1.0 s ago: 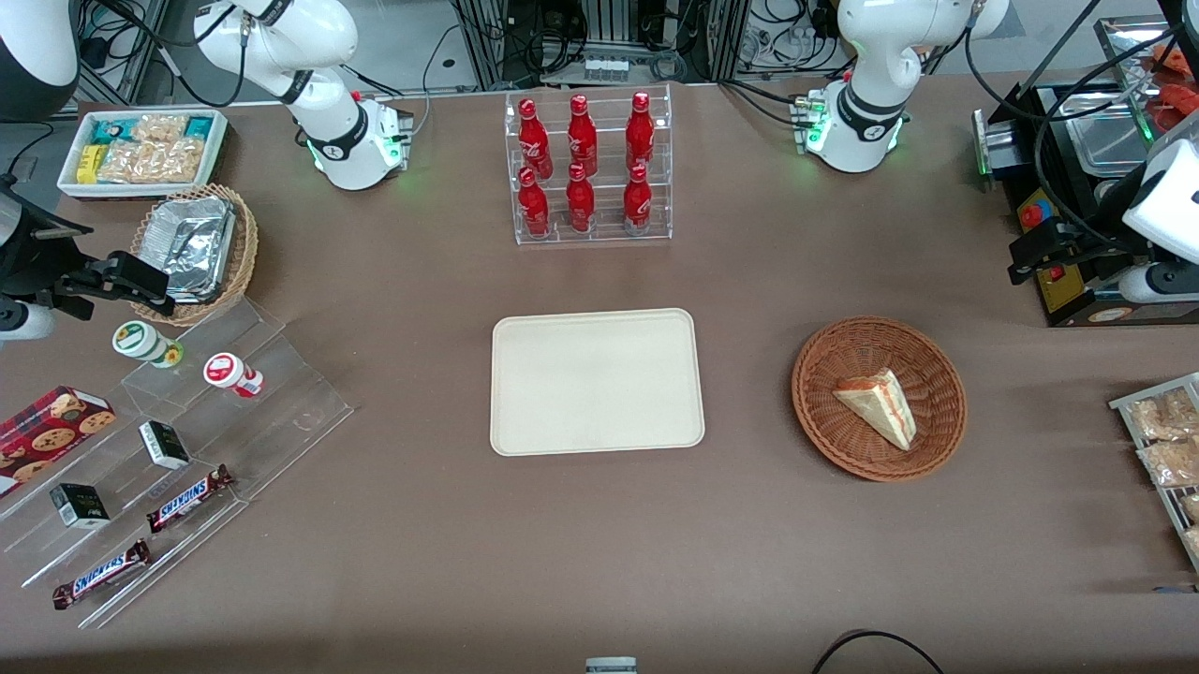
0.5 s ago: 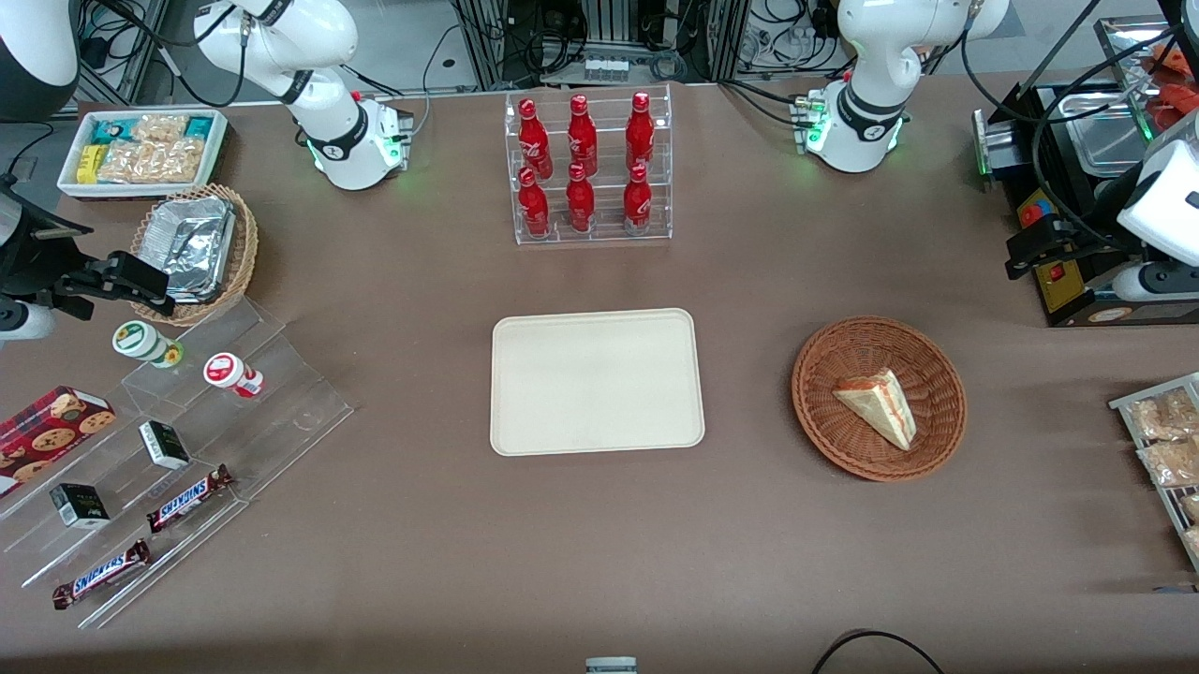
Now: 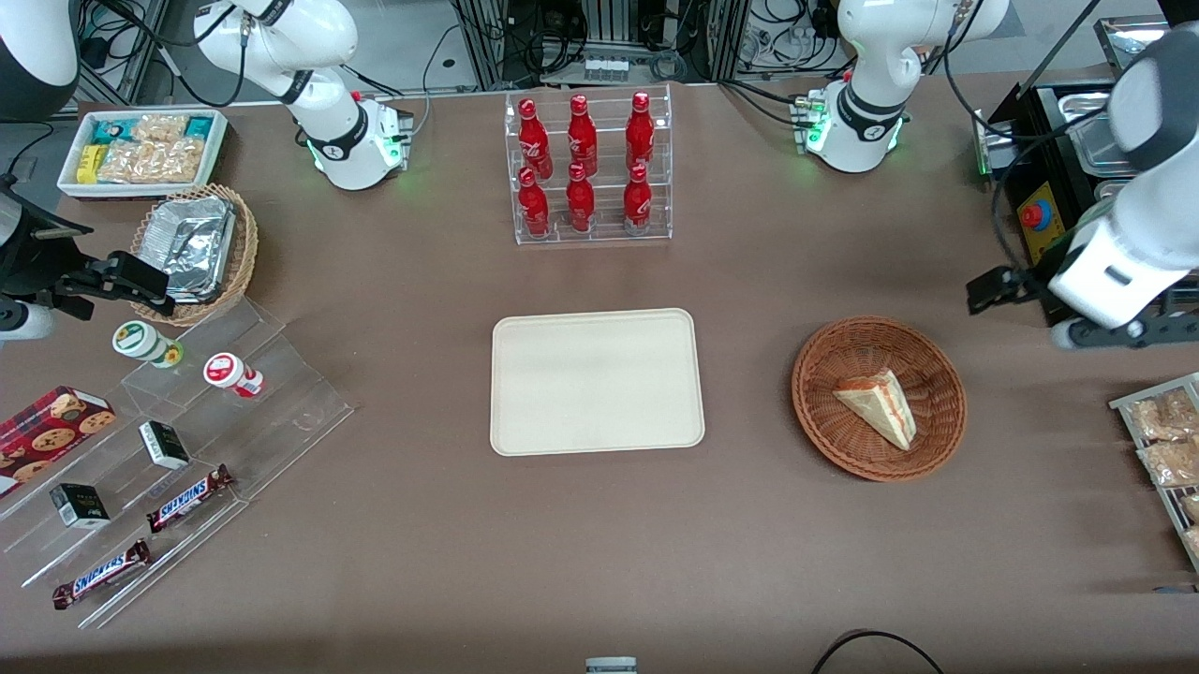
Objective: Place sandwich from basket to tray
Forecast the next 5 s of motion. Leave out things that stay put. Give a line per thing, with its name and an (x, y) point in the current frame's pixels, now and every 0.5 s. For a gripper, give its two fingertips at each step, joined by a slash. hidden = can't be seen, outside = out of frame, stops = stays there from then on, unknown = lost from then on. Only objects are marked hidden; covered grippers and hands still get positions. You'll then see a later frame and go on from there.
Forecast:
triangular sandwich: (881, 404) (881, 404) (881, 404) (881, 404) (881, 404) (881, 409) (886, 403) (800, 387) (695, 371) (633, 367) (608, 362)
gripper: (973, 308)/(1044, 303) (910, 359)/(966, 341) (888, 380)/(929, 351) (875, 396)/(911, 365) (868, 404)/(902, 373) (870, 402)/(885, 388) (890, 395)/(896, 389) (797, 368)/(806, 365) (692, 343)/(701, 342) (622, 345)/(631, 345) (601, 341)/(608, 341)

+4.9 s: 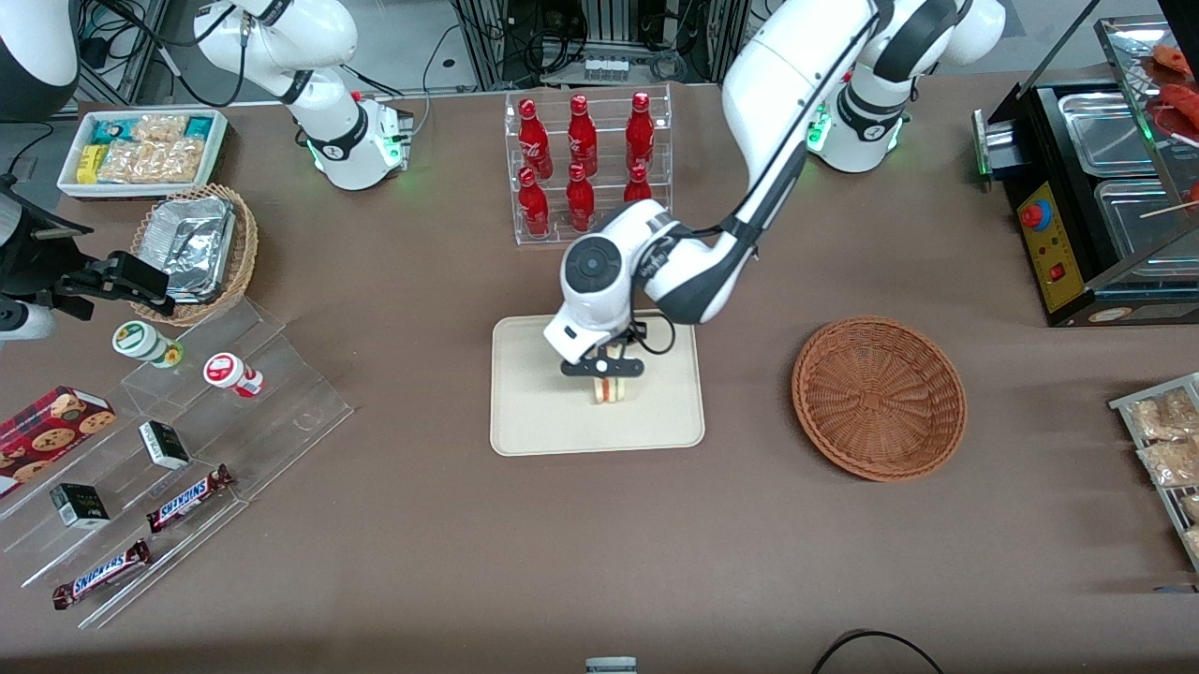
gripper: (604, 345)/(612, 345) (601, 340)/(609, 340) (601, 348)/(614, 348) (579, 351)/(628, 349) (622, 349)/(680, 338) (735, 340)/(801, 326) (869, 325)/(943, 316) (967, 296)/(1044, 286) (983, 283)/(1058, 276) (1006, 260)/(1083, 257) (1006, 250)/(1084, 248)

